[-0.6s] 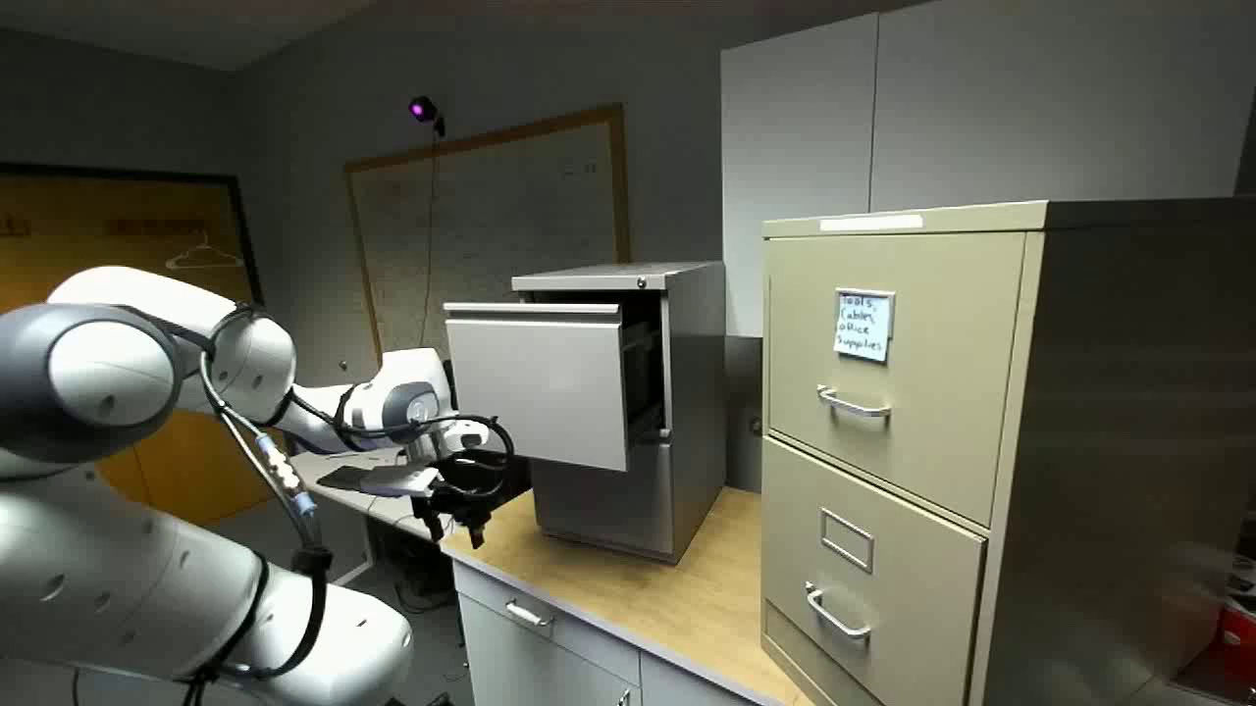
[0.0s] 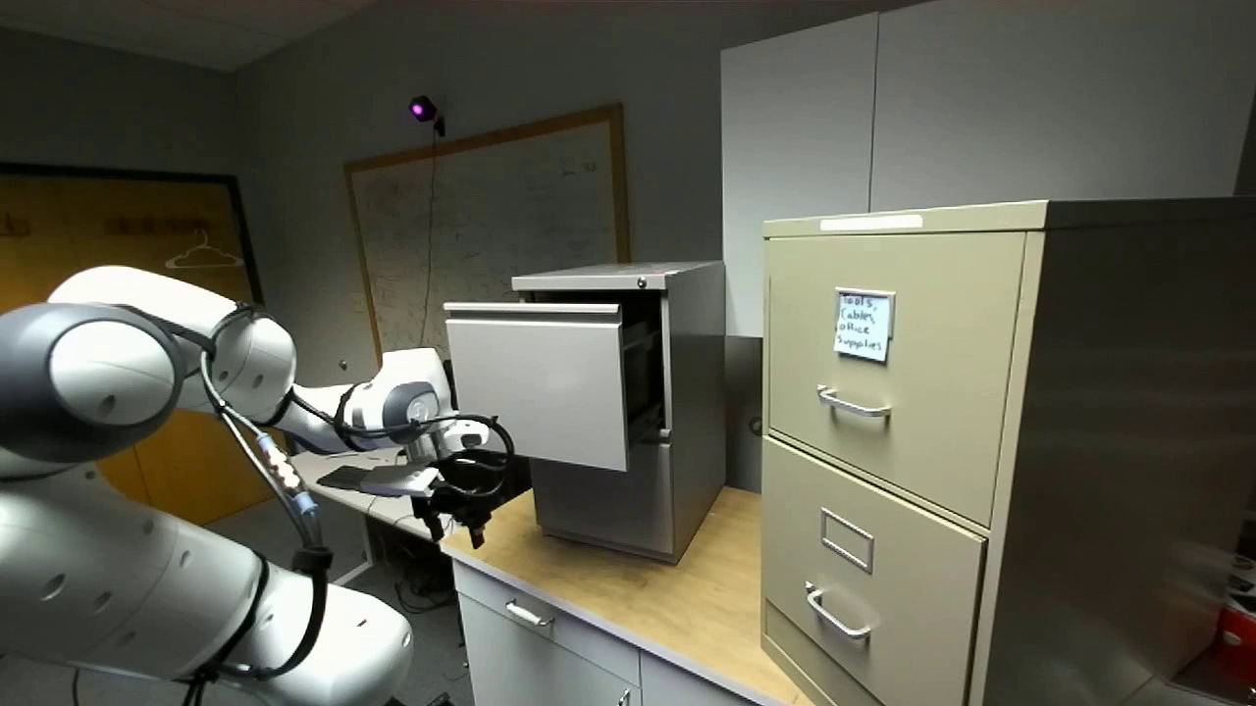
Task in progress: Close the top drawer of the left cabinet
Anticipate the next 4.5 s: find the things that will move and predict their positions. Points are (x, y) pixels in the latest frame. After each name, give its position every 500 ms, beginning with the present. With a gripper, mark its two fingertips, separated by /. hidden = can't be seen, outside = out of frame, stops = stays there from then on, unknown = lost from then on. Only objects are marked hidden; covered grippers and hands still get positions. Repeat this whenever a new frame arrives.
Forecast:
grey cabinet drawer: (547, 382) (547, 382) (547, 382) (547, 382) (547, 382) (547, 382) (547, 382) (557, 378) (570, 372) (579, 369)
gripper: (479, 543)/(441, 538) (491, 519)/(453, 517) (492, 471)/(469, 473) (470, 424)/(469, 424) (460, 374)/(460, 374) (451, 325)/(451, 325) (464, 319)/(464, 319) (487, 322)/(487, 322) (508, 309)/(508, 309) (525, 305)/(525, 305)

